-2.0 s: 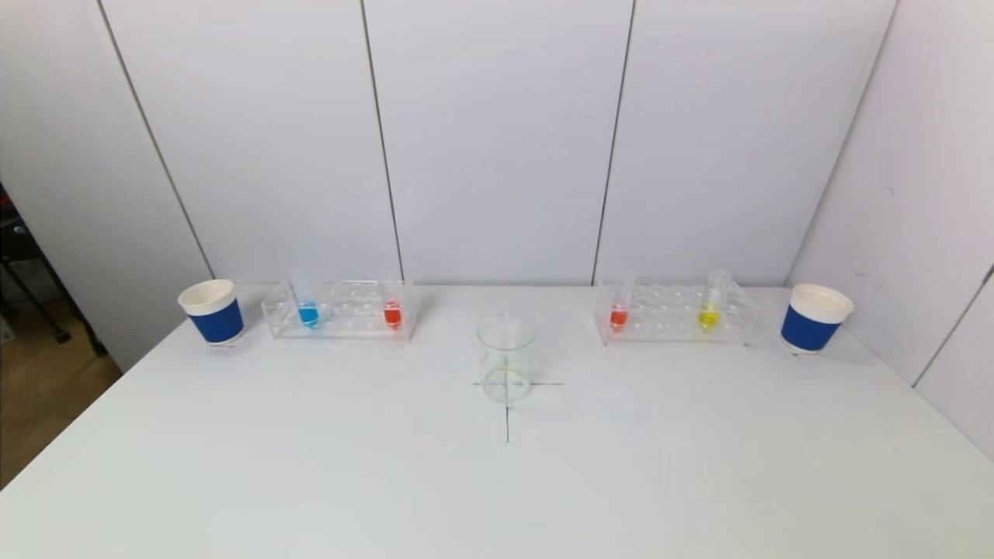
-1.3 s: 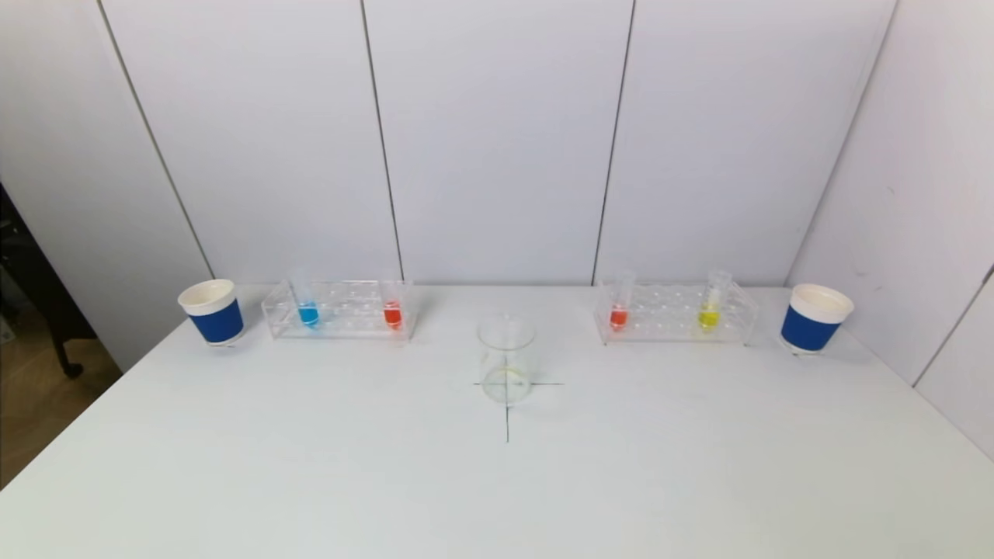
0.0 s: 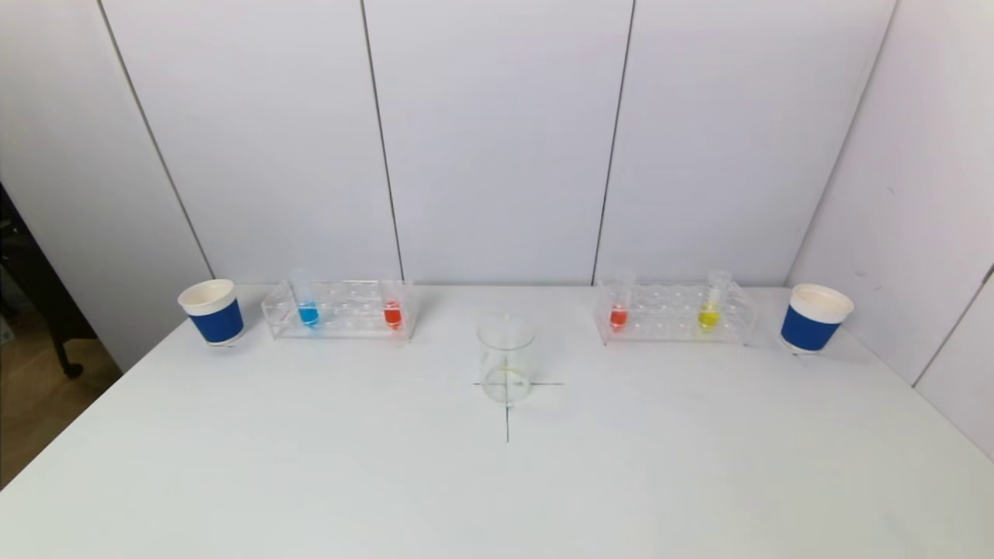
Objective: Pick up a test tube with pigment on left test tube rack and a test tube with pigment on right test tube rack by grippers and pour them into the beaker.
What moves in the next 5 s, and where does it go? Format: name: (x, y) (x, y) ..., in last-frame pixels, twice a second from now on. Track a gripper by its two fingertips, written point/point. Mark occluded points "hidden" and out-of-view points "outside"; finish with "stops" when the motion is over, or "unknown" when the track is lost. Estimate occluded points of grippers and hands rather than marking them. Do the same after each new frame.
robot's right gripper: outside outside (942, 213)/outside (836, 228)/(930, 233) (773, 252)/(852, 256) (736, 275)/(807, 278) (713, 291)/(778, 295) (705, 293)/(767, 297) (702, 285)/(763, 289) (699, 281)/(758, 285) (695, 277)/(754, 281)

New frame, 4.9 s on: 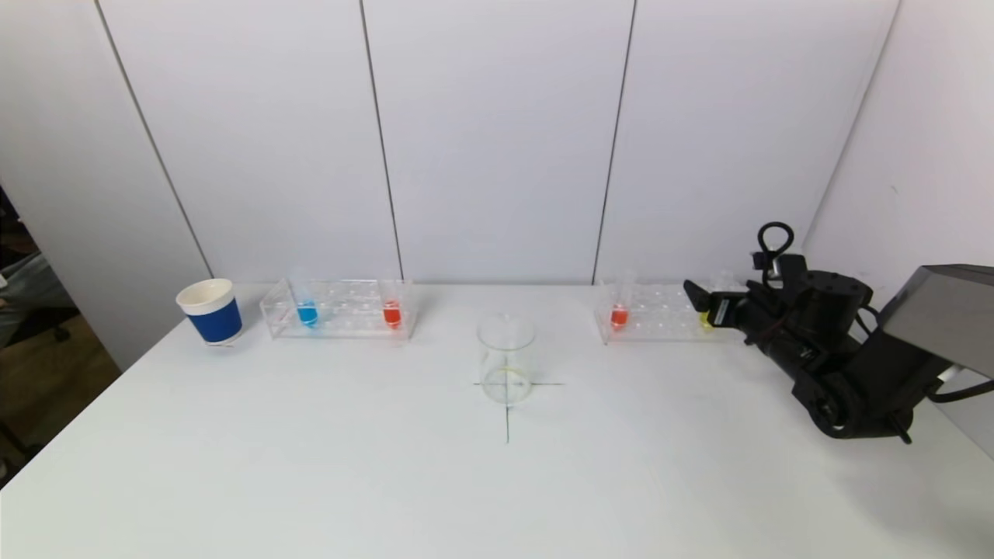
test tube with yellow pigment: (714, 301) (714, 301) (714, 301) (714, 301) (714, 301) (715, 301) (716, 300) (718, 287) (722, 272) (736, 235) (750, 184)
robot's right gripper: (695, 277)/(754, 281) (693, 276)/(751, 280) (692, 277)/(750, 280) (691, 277)/(748, 281) (705, 279)/(733, 281) (712, 280)/(726, 280) (713, 277)/(727, 278) (715, 268)/(730, 269) (720, 248)/(735, 248) (734, 212)/(750, 213) (749, 156)/(766, 155)

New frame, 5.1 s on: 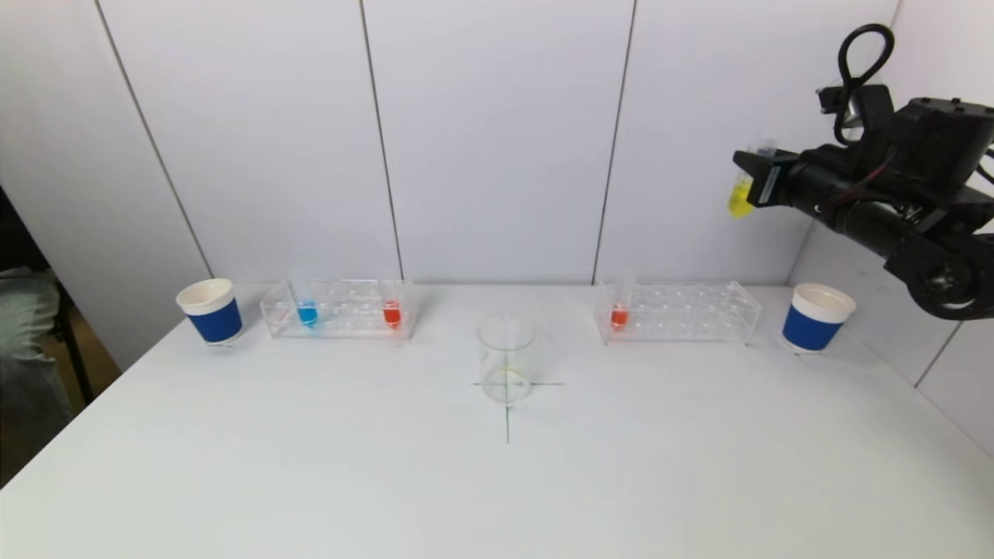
test tube with yellow pigment: (752, 177) (727, 129) (663, 126) (614, 173) (578, 216) (552, 234) (542, 240) (538, 245) (536, 255) (534, 266) (536, 273)
robot's right gripper: (747, 149)/(764, 148) (718, 95)/(736, 90) (651, 96)/(669, 86) (600, 156)/(614, 141) (558, 200)/(569, 185) (534, 227)/(543, 211) (526, 228)/(534, 211) (518, 233)/(525, 215) (518, 248)/(523, 230) (518, 262)/(522, 244) (519, 269)/(522, 252)

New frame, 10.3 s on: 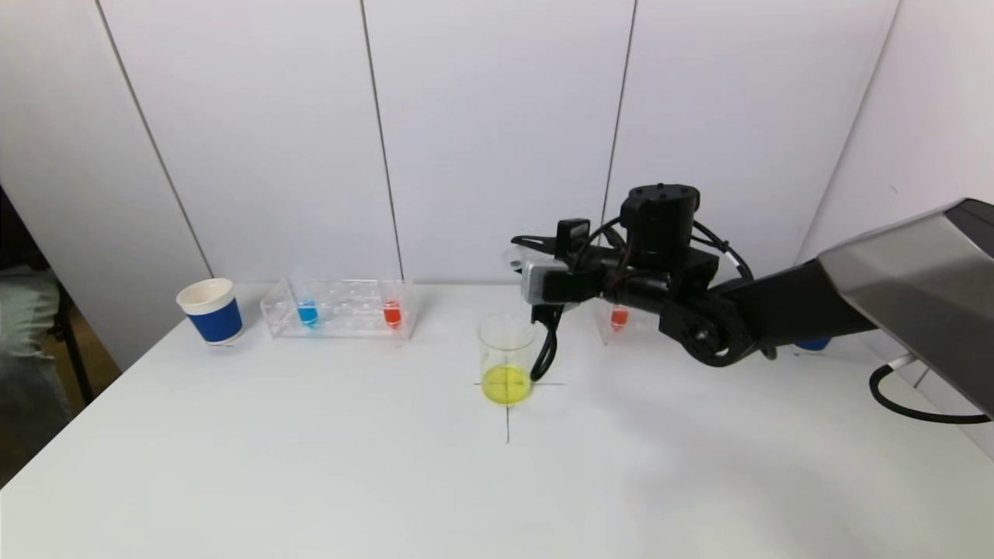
test tube with yellow pigment: (530, 259) (558, 223) (587, 186) (645, 152) (757, 134) (834, 148) (843, 188) (851, 229) (845, 254) (838, 273) (836, 286)
robot's right gripper: (516, 253)/(518, 237) (509, 223)/(519, 207) (538, 166)/(553, 157) (623, 122)/(640, 118) (748, 102)/(767, 100) (838, 117)/(858, 117) (866, 168)/(884, 169) (853, 203)/(871, 204) (840, 228)/(856, 229) (830, 251)/(847, 253) (835, 261)/(851, 263)

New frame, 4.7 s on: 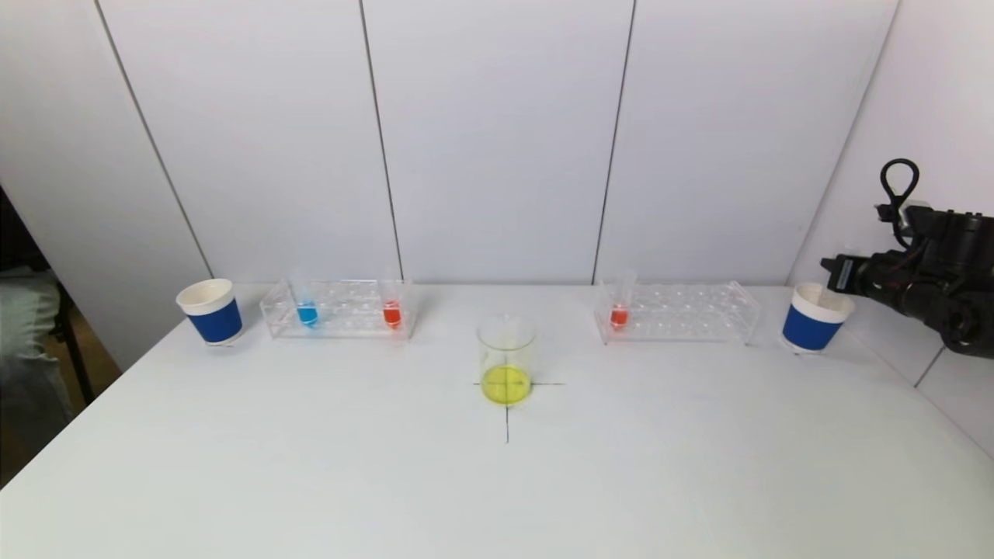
test tube with yellow pigment: (836, 279) (835, 289) (832, 292) (824, 301) (816, 309) (811, 315) stops
robot's right gripper: (831, 256)/(847, 258) (833, 265)/(850, 267) (831, 268)/(847, 270) (831, 268)/(847, 270) (820, 266)/(858, 271) (807, 261)/(873, 269) (819, 236)/(889, 243) (838, 205)/(915, 210) (839, 203)/(925, 203) (895, 253)/(988, 245) (992, 339)/outside

